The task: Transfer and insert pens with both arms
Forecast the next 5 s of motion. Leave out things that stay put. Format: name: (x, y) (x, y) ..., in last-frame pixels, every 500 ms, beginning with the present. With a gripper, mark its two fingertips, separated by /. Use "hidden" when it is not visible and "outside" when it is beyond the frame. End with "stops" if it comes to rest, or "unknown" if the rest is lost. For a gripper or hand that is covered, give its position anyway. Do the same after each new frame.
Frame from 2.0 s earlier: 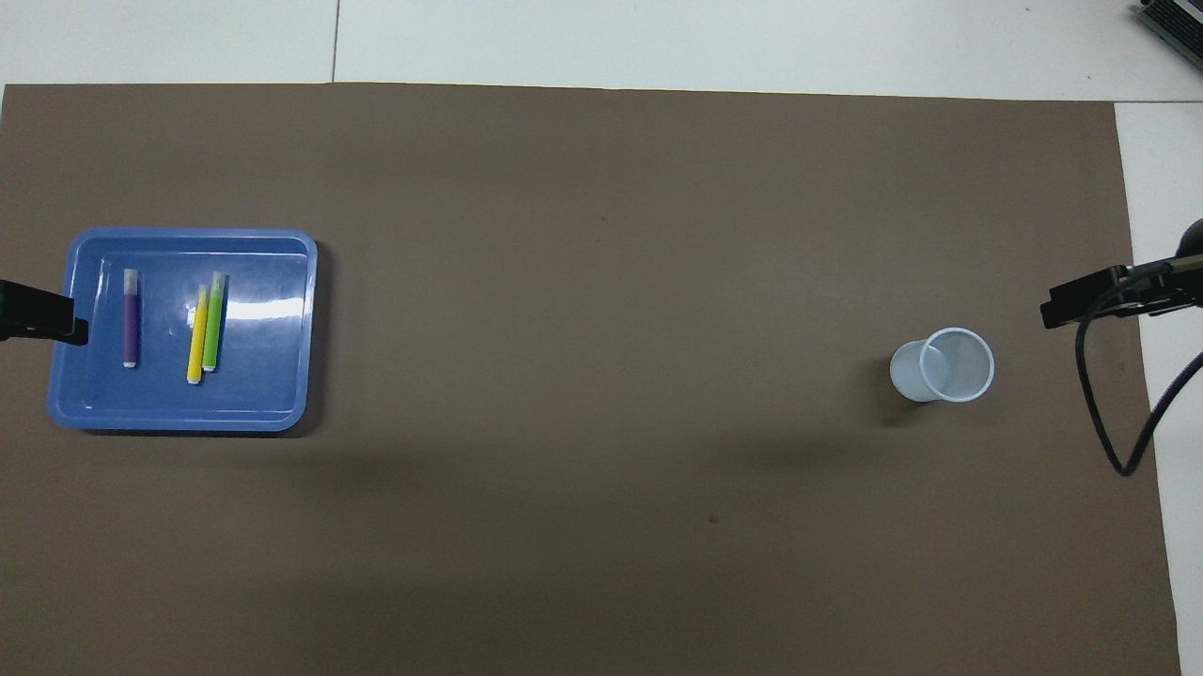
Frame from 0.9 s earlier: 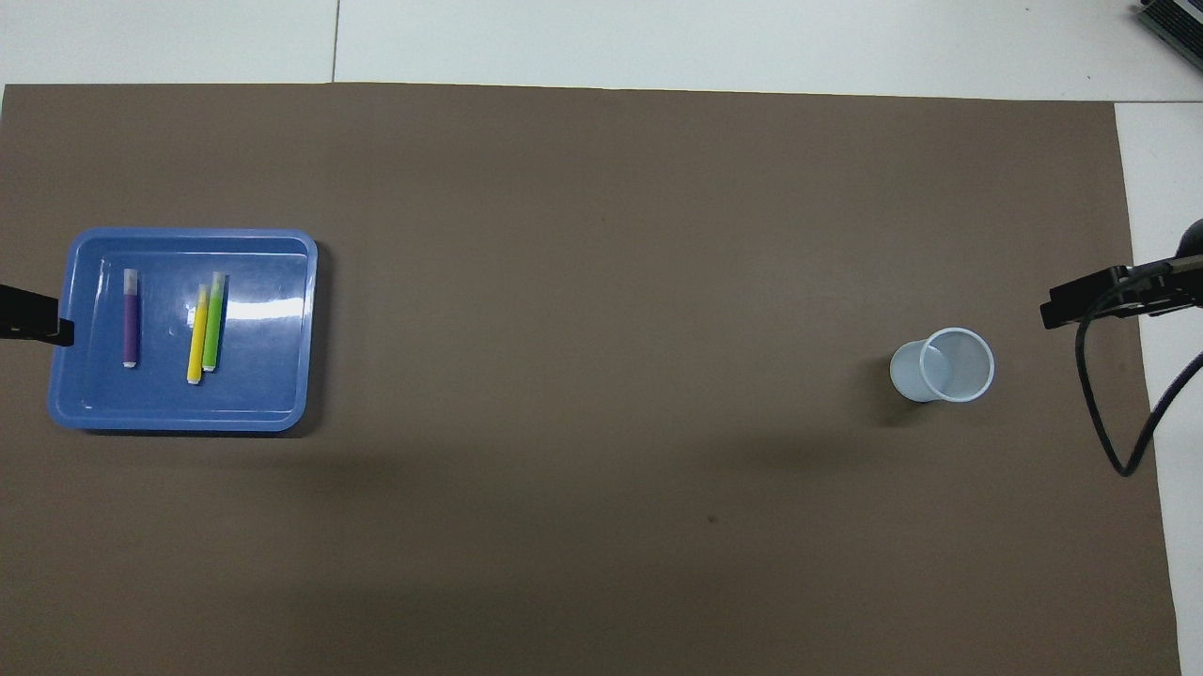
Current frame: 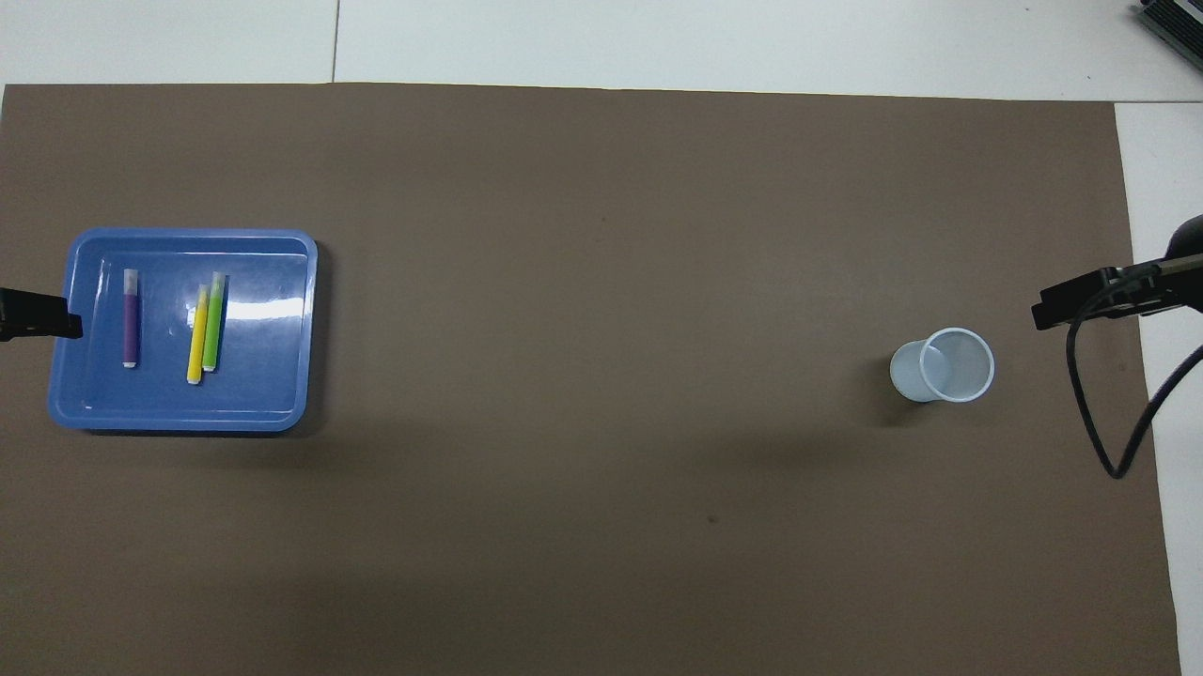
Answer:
green pen: (214, 321) (214, 321) (214, 321) (214, 321) (214, 321) (217, 321) (221, 319) (222, 313) (223, 311) (253, 316) (348, 320)
robot's left gripper: (68, 326)/outside (141, 300)/(60, 314) (222, 320)/(151, 330) (252, 337)/(185, 345) (267, 334)/(201, 343) (272, 333)/(207, 341) (262, 332)/(222, 337) (246, 337)/(235, 339) (234, 320)/(222, 326) (268, 326)/(258, 338) (366, 313)/(362, 328)
robot's right gripper: (1139, 306)/(1044, 318) (1097, 310)/(1007, 322) (1089, 310)/(1001, 323) (1071, 318)/(984, 334) (993, 330)/(911, 334) (885, 331)/(810, 327) (795, 334)/(721, 321) (716, 327)/(647, 304) (689, 324)/(622, 300) (641, 318)/(571, 297) (597, 313)/(529, 286)

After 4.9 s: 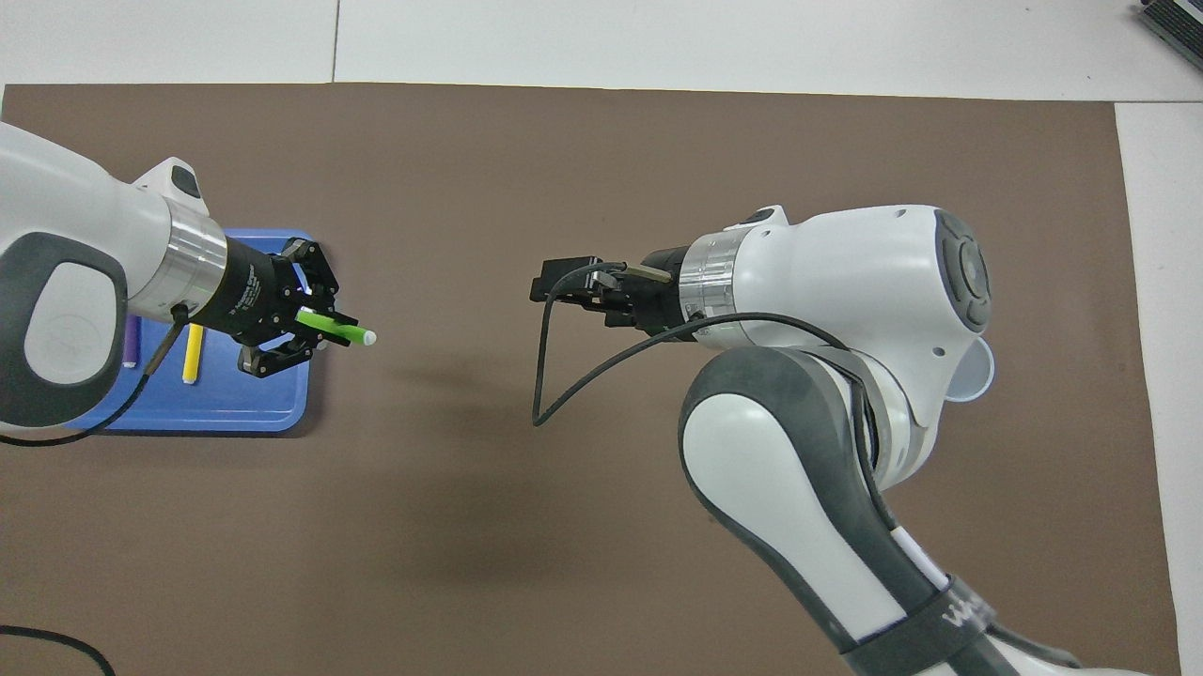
green pen: (323, 323) (424, 310) (456, 308) (468, 308) (474, 309) (497, 316) (566, 320) (711, 325) (843, 333) (928, 338) (959, 346)
robot's left gripper: (348, 322)/(343, 336) (447, 306)/(446, 321) (484, 300)/(484, 315) (486, 300)/(486, 316) (492, 303)/(492, 319) (501, 308)/(501, 325) (486, 273)/(484, 341) (280, 192)/(301, 281) (237, 179)/(253, 272) (189, 187)/(176, 278) (121, 226)/(73, 294)
robot's right gripper: (605, 316)/(537, 292) (557, 319)/(491, 290) (540, 323)/(481, 298) (527, 319)/(487, 302) (511, 315)/(497, 309) (520, 319)/(505, 314) (604, 311)/(589, 308) (725, 319)/(709, 319) (860, 314)/(843, 317) (950, 324)/(932, 329) (1005, 325)/(987, 330)

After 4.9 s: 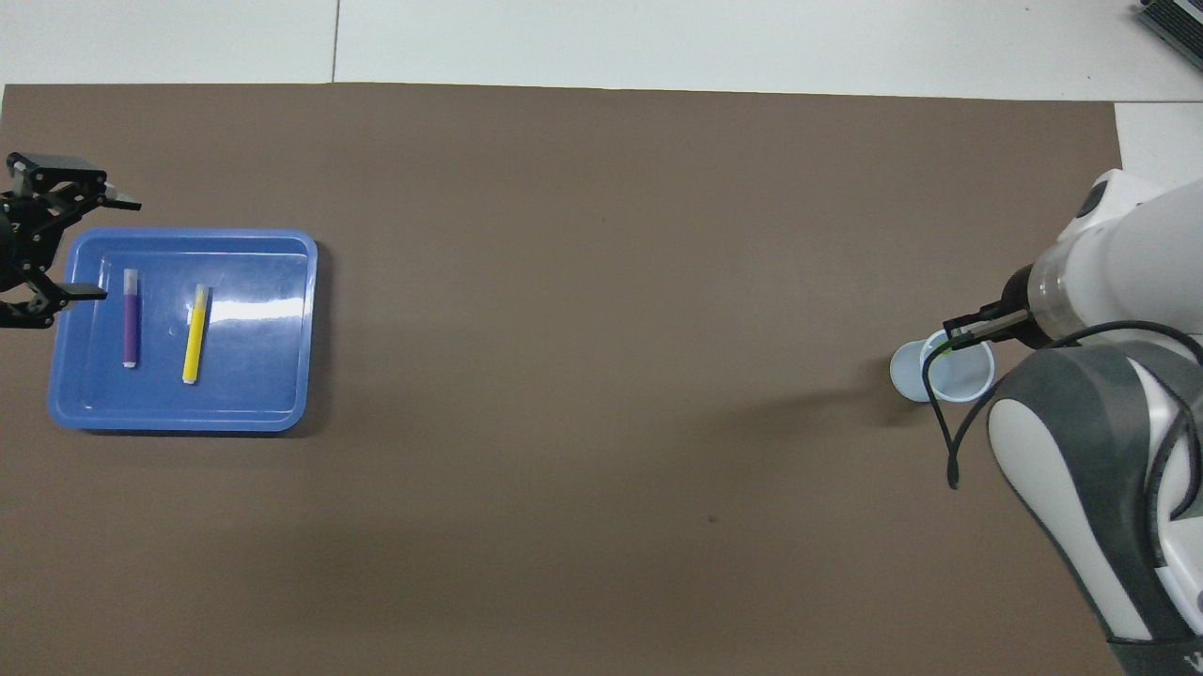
green pen: (955, 346) (972, 349) (963, 357) (955, 364) (952, 366) (940, 362) (934, 365) (946, 381) (951, 379) hidden hidden
yellow pen: (195, 334) (195, 334) (195, 334) (195, 334) (195, 334) (197, 334) (201, 335) (197, 334) (179, 325) (273, 323) (396, 322)
robot's left gripper: (120, 210)/(85, 288) (166, 258)/(98, 293) (214, 290)/(147, 299) (223, 315)/(158, 314) (232, 327)/(169, 324) (231, 332)/(185, 329) (213, 331)/(202, 331) (210, 328)/(198, 329) (183, 321)/(170, 325) (276, 311)/(266, 322) (389, 316)/(383, 331)
robot's right gripper: (989, 326)/(971, 331) (1008, 331)/(991, 336) (996, 346)/(979, 351) (980, 353)/(964, 358) (987, 352)/(962, 359) (999, 349)/(953, 363) (1015, 351)/(950, 370) (1012, 360)/(940, 381) (945, 377)/(870, 391) (877, 384)/(811, 389) (768, 380)/(703, 372)

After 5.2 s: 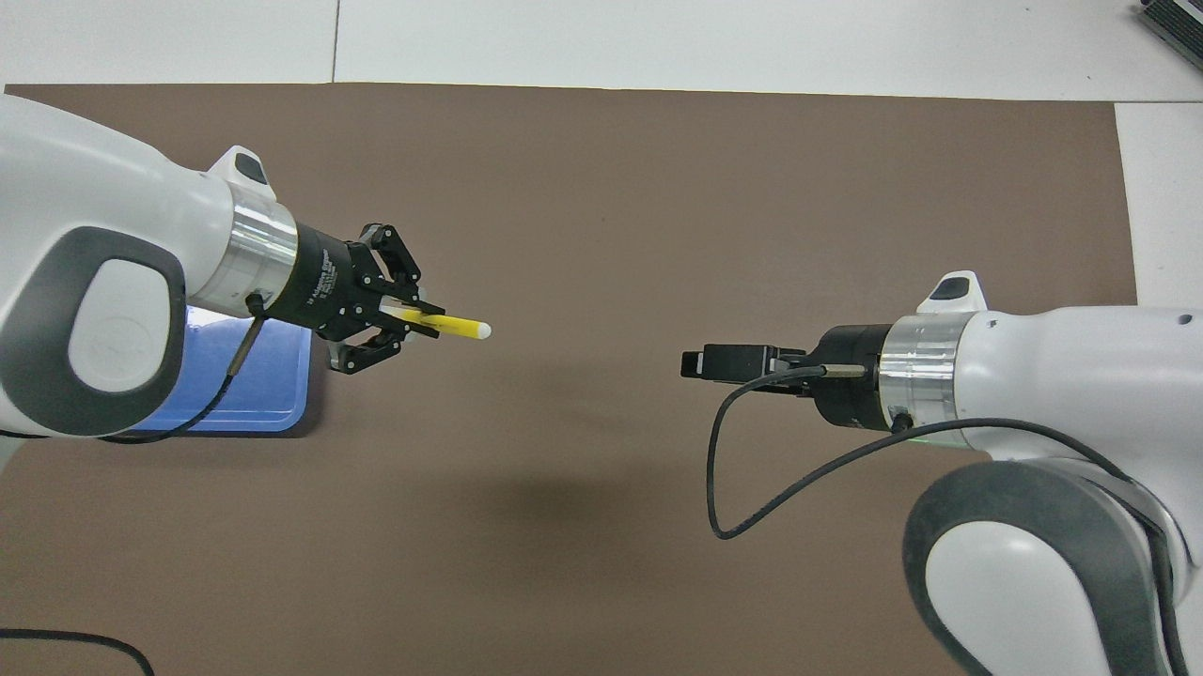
yellow pen: (436, 321) (542, 336) (579, 377) (592, 375) (612, 377) (690, 372) (832, 355) (944, 344) (967, 357) (970, 374) (961, 377)
robot's left gripper: (430, 314)/(426, 329) (540, 324)/(539, 340) (571, 366)/(569, 382) (586, 362)/(584, 378) (589, 362)/(587, 378) (553, 309)/(549, 388) (309, 203)/(336, 290) (220, 190)/(246, 279) (178, 226)/(154, 313) (131, 296)/(54, 332) (115, 309)/(40, 310)
robot's right gripper: (753, 378)/(689, 367) (680, 381)/(614, 369) (657, 375)/(601, 366) (630, 375)/(604, 371) (623, 374)/(606, 371) (714, 368)/(696, 368) (846, 354)/(825, 357) (976, 332)/(956, 338) (998, 348)/(979, 354) (995, 365)/(976, 370) (980, 365)/(959, 370)

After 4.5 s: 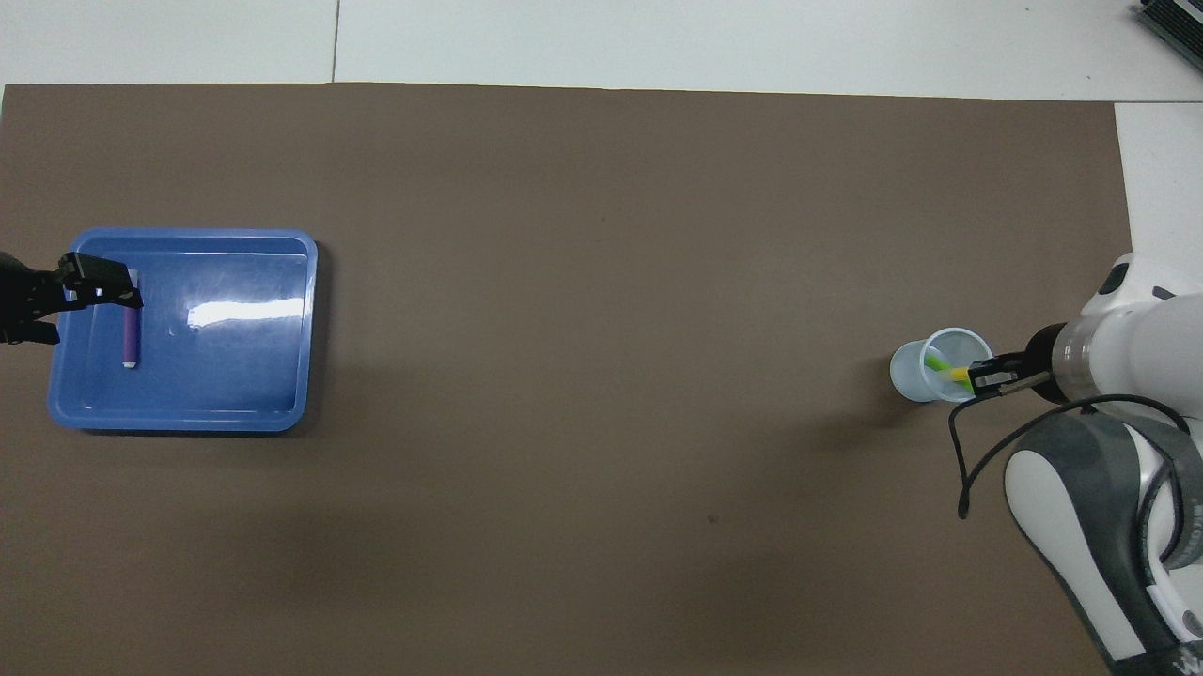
yellow pen: (970, 376) (961, 377) (951, 379) (938, 381) hidden hidden hidden hidden hidden hidden hidden
purple pen: (130, 317) (130, 317) (130, 317) (130, 317) (130, 317) (137, 317) (123, 316) (191, 319) (335, 326) (435, 351) (529, 372)
robot's left gripper: (131, 301)/(51, 331) (121, 309)/(47, 309) (158, 314)/(92, 313) (153, 313)/(87, 313) (159, 319)/(108, 319) (145, 322)/(133, 322) (128, 317)/(116, 319) (192, 312)/(180, 318) (350, 316)/(341, 327) (476, 349)/(470, 363) (535, 363)/(531, 378)
robot's right gripper: (994, 366)/(976, 371) (980, 364)/(957, 370) (1009, 358)/(938, 377) (1011, 369)/(934, 387) (946, 376)/(875, 387) (879, 378)/(818, 381) (803, 387)/(746, 383) (718, 390)/(658, 379) (653, 397)/(590, 384) (617, 393)/(553, 380) (606, 390)/(547, 378)

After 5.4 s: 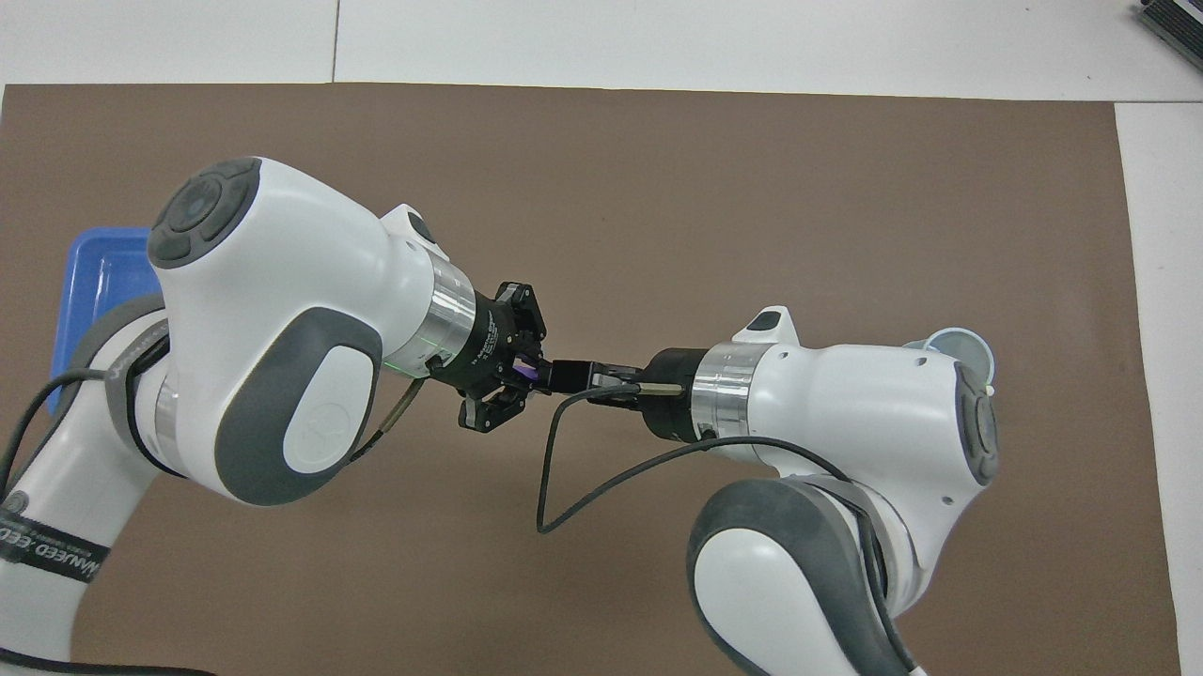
yellow pen: hidden hidden hidden hidden hidden hidden (936, 381) (936, 381) (936, 376) (937, 364) (943, 353)
purple pen: (551, 379) (551, 383) (585, 376) (678, 369) (816, 362) (934, 355) (987, 357) (980, 365) (965, 368) (945, 365) (931, 361)
robot's left gripper: (548, 370)/(543, 385) (547, 373)/(543, 388) (546, 361)/(536, 396) (424, 268)/(412, 356) (243, 234)/(222, 322) (160, 267)/(102, 337) (157, 340)/(68, 368) (144, 340)/(52, 353) (132, 327)/(41, 345) (140, 319)/(48, 333) (138, 315)/(44, 325)
robot's right gripper: (590, 389)/(542, 379) (566, 386)/(551, 383) (582, 387)/(567, 385) (690, 365)/(673, 364) (833, 364)/(814, 368) (978, 344)/(958, 349) (1015, 351)/(996, 357) (1009, 364)/(991, 369) (990, 367)/(973, 372) (996, 362)/(957, 372) (1035, 347)/(958, 365)

